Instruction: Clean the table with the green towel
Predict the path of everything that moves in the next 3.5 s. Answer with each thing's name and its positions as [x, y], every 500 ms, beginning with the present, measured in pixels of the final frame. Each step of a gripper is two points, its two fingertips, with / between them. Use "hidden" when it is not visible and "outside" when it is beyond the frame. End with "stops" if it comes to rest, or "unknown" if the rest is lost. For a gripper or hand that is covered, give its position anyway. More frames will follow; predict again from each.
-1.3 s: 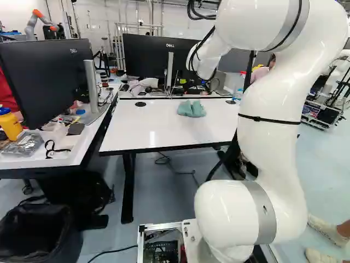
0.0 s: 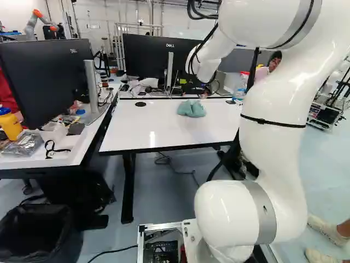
robot's right gripper: [185, 94]/[203, 96] [183, 96]/[203, 97] [182, 100]/[202, 101] [181, 106]/[202, 107] [180, 112]/[202, 112] [180, 117]/[203, 117] [180, 120]/[203, 119] [180, 120]/[203, 120]

